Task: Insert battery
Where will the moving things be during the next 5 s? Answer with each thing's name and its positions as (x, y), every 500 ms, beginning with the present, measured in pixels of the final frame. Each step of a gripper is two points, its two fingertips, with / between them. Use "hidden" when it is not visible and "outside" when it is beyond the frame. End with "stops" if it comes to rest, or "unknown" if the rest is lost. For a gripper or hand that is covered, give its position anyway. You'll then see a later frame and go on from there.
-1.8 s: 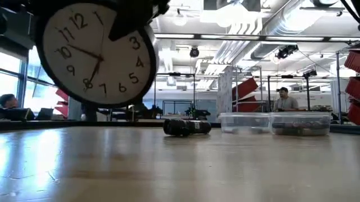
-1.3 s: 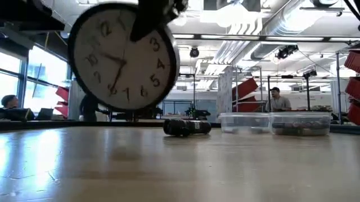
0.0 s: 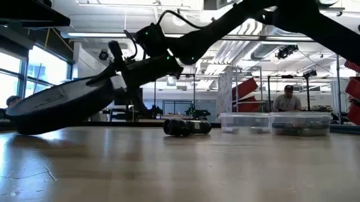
round black wall clock: (63, 105) (58, 110) (54, 114) (48, 118) (50, 124) (59, 124) (48, 125) (42, 125) stops
small black flashlight: (187, 127) (187, 127) (187, 127) (187, 127) (187, 127) (187, 127) (187, 127) (187, 127) (187, 127) (187, 127) (178, 127)
right gripper: (87, 84)/(93, 96) (84, 91)/(93, 105) (80, 98)/(93, 113) (82, 100)/(104, 126) (102, 112)/(125, 131) (114, 117)/(121, 121) (98, 120)/(105, 121) (135, 104)/(140, 104) (183, 105)/(179, 99) (194, 125)/(187, 119) (179, 133)/(178, 129)

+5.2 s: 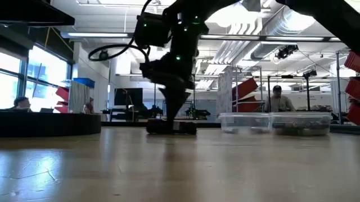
small black flashlight: (172, 127) (166, 127) (161, 127) (152, 127) (129, 126) (122, 126) (116, 126) stops
left gripper: (75, 20)/(72, 24) (75, 21)/(72, 24) (76, 21)/(73, 24) (76, 21)/(73, 25) (76, 21)/(73, 25) (76, 21)/(73, 25) (75, 21)/(73, 25) (94, 15)/(91, 19) (116, 8)/(114, 13) (130, 3)/(128, 9) outside
right gripper: (169, 133)/(171, 130) (170, 133)/(172, 130) (171, 133)/(174, 130) (166, 133)/(169, 130) (133, 132)/(138, 128) (134, 127)/(139, 124) (135, 123)/(140, 120) outside outside outside outside

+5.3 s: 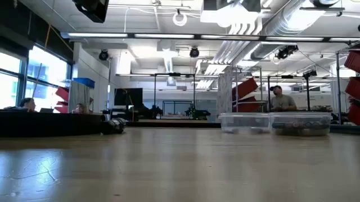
black TV remote: hidden hidden hidden (299, 144) (299, 144) (299, 144) (295, 144) (271, 117) (246, 77) hidden hidden
black battery cover: hidden hidden hidden (260, 143) (260, 143) (260, 143) (253, 143) (232, 117) (216, 79) hidden hidden
left gripper: outside outside outside (151, 3)/(149, 9) (169, 35)/(170, 45) (183, 62)/(186, 74) (179, 71)/(181, 82) (169, 83)/(170, 91) (160, 60)/(162, 69) (159, 10)/(168, 21) (160, 0)/(170, 0)
right gripper: outside outside outside (314, 93)/(321, 93) (295, 99)/(312, 99) (279, 117)/(304, 115) (273, 156)/(299, 146) (263, 127)/(277, 120) (246, 84)/(255, 81) outside outside

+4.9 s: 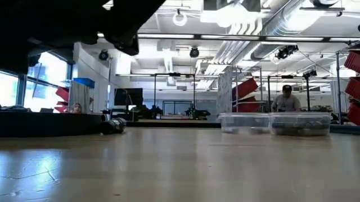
black TV remote: hidden hidden hidden hidden hidden (130, 14) (128, 33) (124, 62) (127, 81) (128, 80) (129, 65)
black battery cover: hidden hidden hidden hidden hidden hidden hidden (128, 29) (134, 53) (135, 53) (132, 36)
left gripper: (160, 0)/(170, 0) outside outside outside outside (141, 0)/(134, 0) (140, 20)/(140, 22) (140, 53)/(148, 56) (141, 75)/(148, 73) (142, 74)/(149, 72) (143, 59)/(151, 58)

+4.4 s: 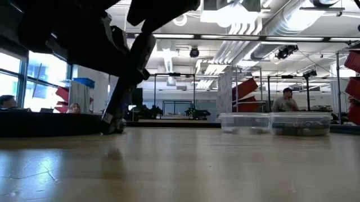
black TV remote: (128, 83) (129, 68) (129, 54) (137, 54) (150, 65) (165, 81) (181, 106) (188, 123) (179, 131) (180, 134) (182, 138)
black battery cover: (136, 56) (133, 40) (130, 23) (137, 23) (150, 33) (169, 53) (196, 88) (210, 114) (205, 125) (210, 129) (216, 133)
left gripper: (142, 77)/(149, 75) (143, 62)/(150, 61) (143, 47)/(152, 47) (133, 49)/(137, 51) (115, 61)/(111, 67) (104, 69)/(97, 76) (103, 69)/(100, 74) (119, 74)/(117, 77) (160, 86)/(157, 89) (168, 99)/(165, 102) (175, 112)/(172, 115)
right gripper: (144, 32)/(130, 24) (141, 29)/(128, 22) (138, 26)/(126, 20) (142, 34)/(129, 30) (151, 51)/(137, 47) (163, 74)/(151, 69) (183, 107)/(172, 98) (199, 133)/(192, 122) (212, 149)/(209, 136) (215, 145)/(210, 134) (218, 142)/(211, 131)

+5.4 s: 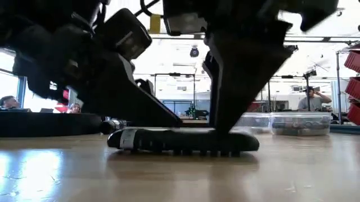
black battery cover: (220, 136) (221, 137) (223, 138) (229, 139) (228, 139) (227, 139) (237, 140) (276, 143) (285, 146) stops
left gripper: (182, 122)/(178, 125) (182, 126)/(174, 130) (182, 126)/(173, 130) (183, 127)/(174, 131) (183, 127)/(174, 131) (183, 127)/(174, 131) (183, 127)/(174, 131) (182, 127)/(173, 131) (179, 125)/(170, 130) (177, 91)/(173, 95) (156, 108)/(152, 110)
right gripper: (220, 139)/(212, 130) (187, 124)/(184, 120) (183, 130)/(180, 127) (201, 133)/(197, 130) (237, 132)/(232, 128) (261, 130)/(255, 127) (252, 130)/(246, 126) (282, 122)/(276, 119) (262, 71)/(257, 69) (247, 86)/(245, 84) (236, 101)/(233, 99)

